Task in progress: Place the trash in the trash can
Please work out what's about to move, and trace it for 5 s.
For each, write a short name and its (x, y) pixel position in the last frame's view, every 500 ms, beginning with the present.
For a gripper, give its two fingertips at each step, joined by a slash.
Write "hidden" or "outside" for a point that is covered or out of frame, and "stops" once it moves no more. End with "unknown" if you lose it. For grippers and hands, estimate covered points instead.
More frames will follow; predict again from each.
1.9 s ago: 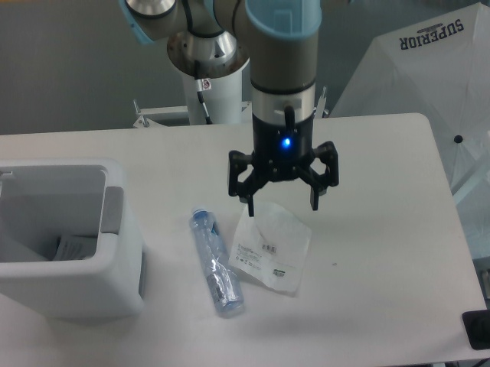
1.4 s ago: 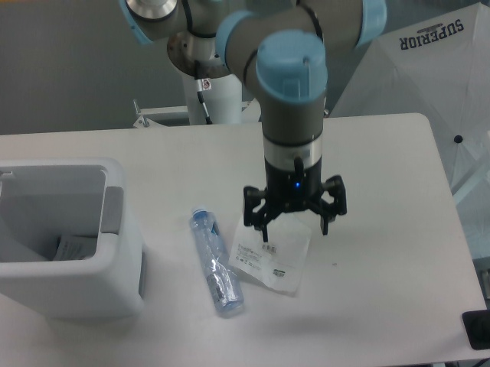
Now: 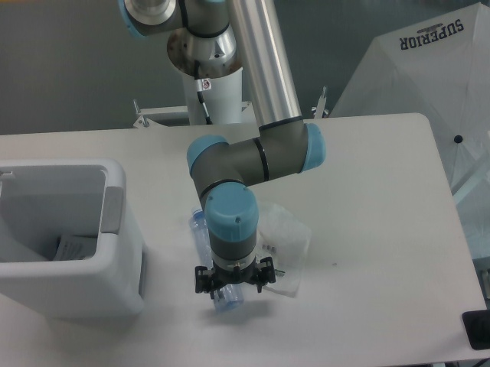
clear plastic bottle: (217, 263) (217, 263) (217, 263) (217, 263) (217, 263) (217, 264) (220, 264) (226, 260) (230, 244) (160, 234) (70, 226)
gripper: (258, 288)/(215, 294) (251, 290)/(209, 295) (251, 295)/(209, 301) (250, 297)/(210, 303) (245, 298)/(214, 303) (242, 300)/(213, 304) (244, 304)/(213, 309) (260, 308)/(227, 311) (278, 286)/(235, 290) (177, 244)/(125, 243) (54, 251)/(3, 243)

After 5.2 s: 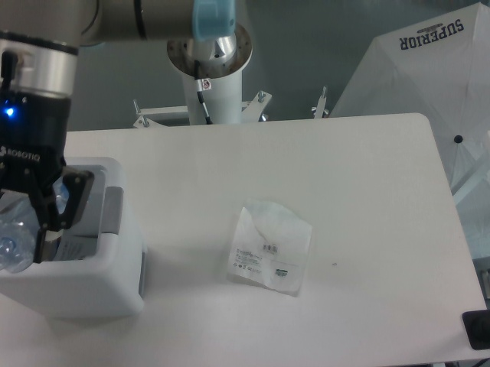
clear plastic bottle: (30, 222) (35, 234) (53, 244) (54, 236) stops
white plastic wrapper: (271, 248) (271, 248) (271, 248) (271, 248) (271, 248) (271, 248) (271, 248) (272, 248) (273, 249) (280, 257) (269, 297)
gripper: (36, 260)/outside (36, 273)/outside (51, 256)/outside (237, 226)/(176, 234) (285, 230)/(237, 242) (279, 248)/(237, 251) (265, 257)/(224, 258) (261, 258)/(222, 259) (245, 263)/(240, 263) (245, 266)/(245, 266) (256, 274)/(256, 274)

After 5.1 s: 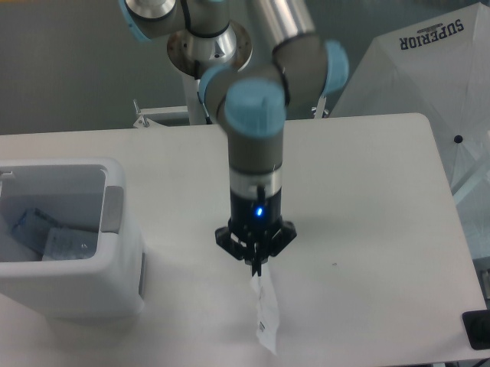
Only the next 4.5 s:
white plastic wrapper: (266, 307) (214, 251) (139, 232) (64, 212) (22, 209) (21, 226) (30, 230) (43, 230) (54, 232) (65, 234)
gripper: (256, 272)/(256, 272) (209, 199)/(209, 199) (94, 94)/(94, 94) (24, 122)/(24, 122) (24, 166)/(24, 166) (40, 204)/(40, 204) (37, 202)/(37, 202) (49, 204)/(49, 204) (56, 209)/(44, 206) (77, 197)/(12, 176)

